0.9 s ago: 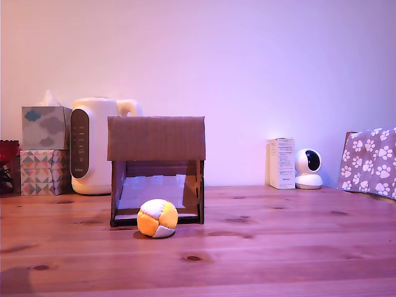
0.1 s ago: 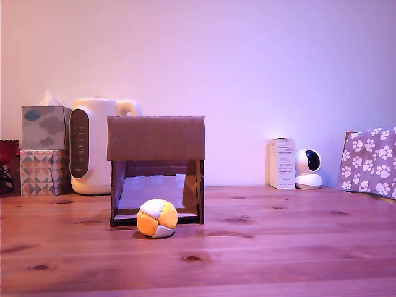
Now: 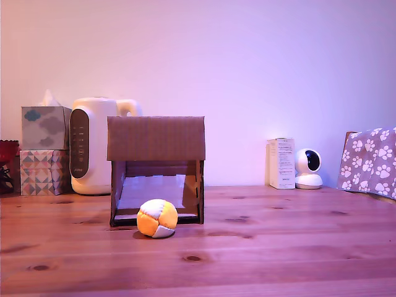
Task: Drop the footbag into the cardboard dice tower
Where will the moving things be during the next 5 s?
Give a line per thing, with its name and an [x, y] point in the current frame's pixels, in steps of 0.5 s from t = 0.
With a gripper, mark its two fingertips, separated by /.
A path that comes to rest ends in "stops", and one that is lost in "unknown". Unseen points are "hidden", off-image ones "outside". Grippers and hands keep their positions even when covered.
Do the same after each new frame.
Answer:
yellow and white footbag: [157, 218] [157, 218] [157, 218] [157, 218] [157, 218] [157, 218] [157, 218] [157, 218] [157, 134] [157, 72] [161, 71]
gripper: outside outside [74, 103]/[74, 103] [109, 166]/[109, 165] [109, 186]/[143, 178] [134, 197]/[170, 196] [149, 219]/[180, 221] [159, 219]/[166, 220] [160, 128]/[165, 126] [149, 30]/[154, 28] [164, 69]/[168, 68]

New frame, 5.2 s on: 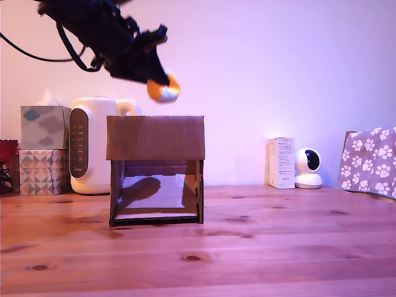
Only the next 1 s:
yellow and white footbag: [163, 87] [167, 180] [170, 212]
gripper: [165, 86]/[169, 85] [157, 90]/[174, 85] [148, 59]/[152, 57]

